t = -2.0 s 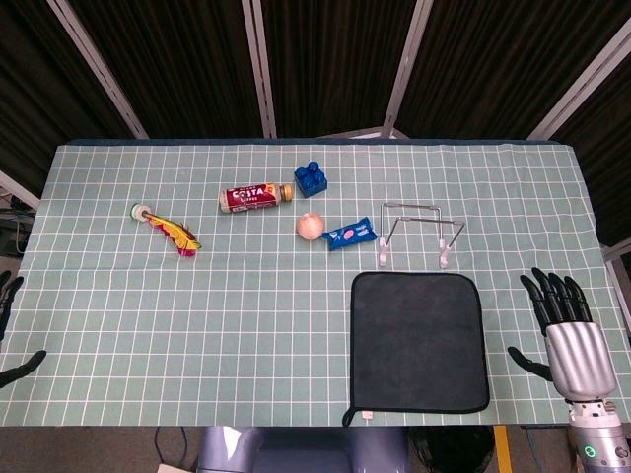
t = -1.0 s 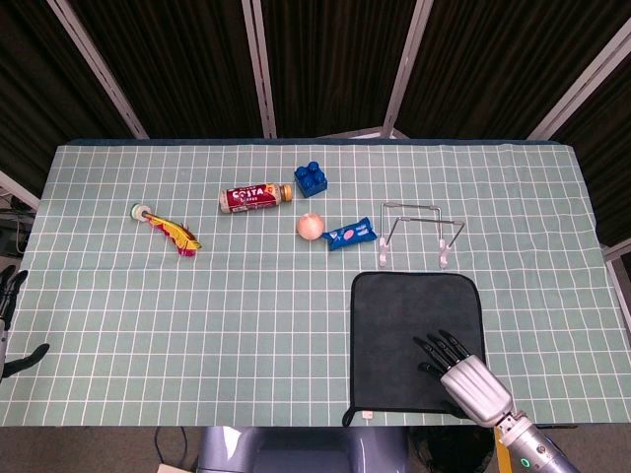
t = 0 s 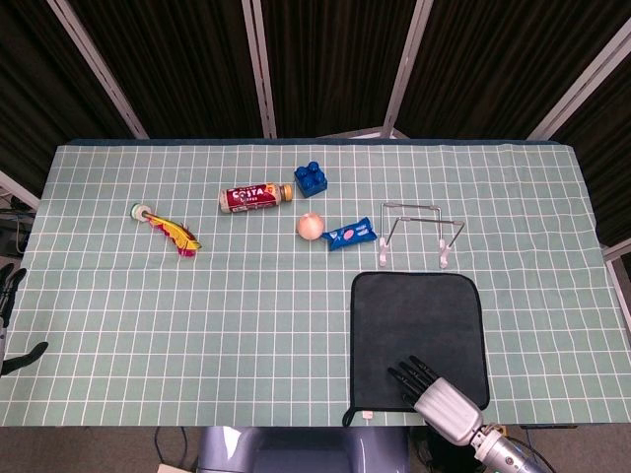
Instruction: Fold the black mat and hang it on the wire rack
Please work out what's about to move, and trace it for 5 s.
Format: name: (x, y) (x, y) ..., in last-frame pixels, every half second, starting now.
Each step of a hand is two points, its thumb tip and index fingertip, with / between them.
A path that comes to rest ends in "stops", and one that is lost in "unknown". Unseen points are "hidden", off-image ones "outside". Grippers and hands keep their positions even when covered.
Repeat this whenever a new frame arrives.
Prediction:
black and blue cloth mat: (418, 343) (418, 342) (418, 342) (419, 342) (419, 341) (416, 330) (415, 320) (416, 313) (416, 309) (417, 306) (417, 304)
right robot hand: (403, 396)/(388, 370) (404, 391)/(390, 365) (405, 391)/(391, 364) (405, 392)/(390, 366) (406, 383)/(392, 360) (403, 345)/(394, 325) (404, 309)/(399, 292) (409, 286)/(406, 270) (411, 273)/(409, 258) (414, 264)/(414, 249) (415, 258)/(416, 241)

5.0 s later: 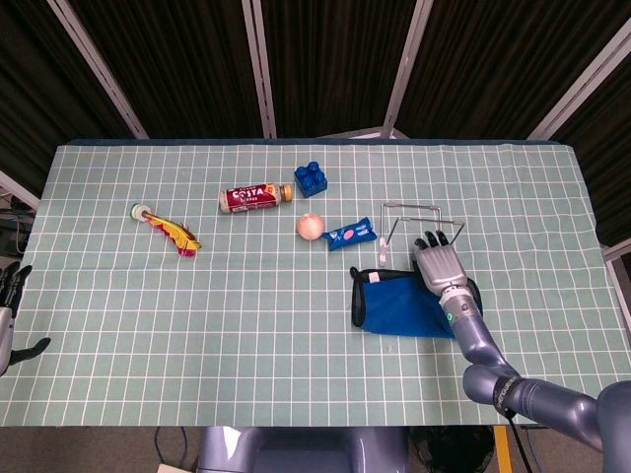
right robot hand: (415, 258)/(416, 241) (418, 257)/(421, 242) (415, 254)/(419, 241) (423, 270)/(426, 257) (447, 294)/(448, 278) (455, 305)/(454, 285) (452, 300)/(448, 282) (459, 294)/(453, 276) (465, 286)/(456, 261) (468, 288)/(457, 260) (450, 300)/(423, 254)

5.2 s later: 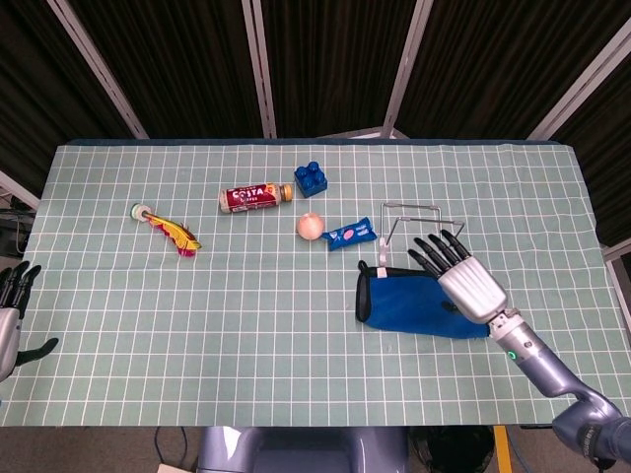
black and blue cloth mat: (423, 303) (423, 303) (423, 303) (423, 303) (423, 303) (423, 303) (419, 300) (413, 274) (419, 251) (430, 246) (427, 230)
right robot hand: (443, 305)/(409, 251) (363, 287)/(350, 269) (356, 293)/(343, 283) (355, 294)/(344, 285) (356, 296)/(349, 287) (360, 297)/(356, 287) (367, 290)/(361, 279) (397, 272)/(388, 245) (430, 253)/(424, 212) (437, 236)/(441, 201) (439, 212)/(443, 181)

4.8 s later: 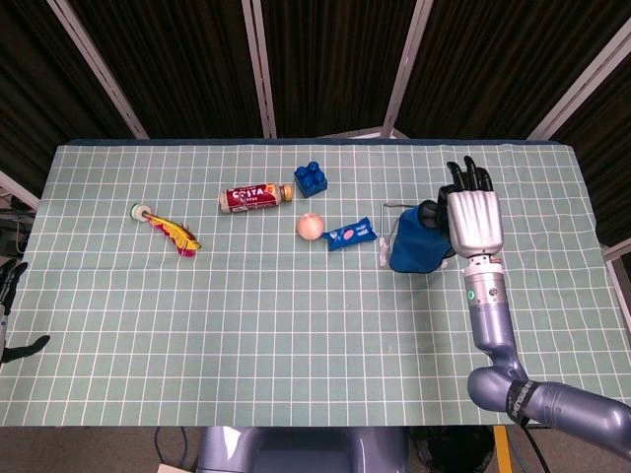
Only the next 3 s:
black and blue cloth mat: (425, 235) (429, 223) (432, 213) (432, 216) (431, 235) stops
right robot hand: (438, 221)/(442, 189) (442, 200)/(446, 169) (442, 180)/(447, 151) (435, 173)/(442, 136) (427, 178)/(439, 118) (434, 192)/(450, 123) (494, 283)/(514, 211)

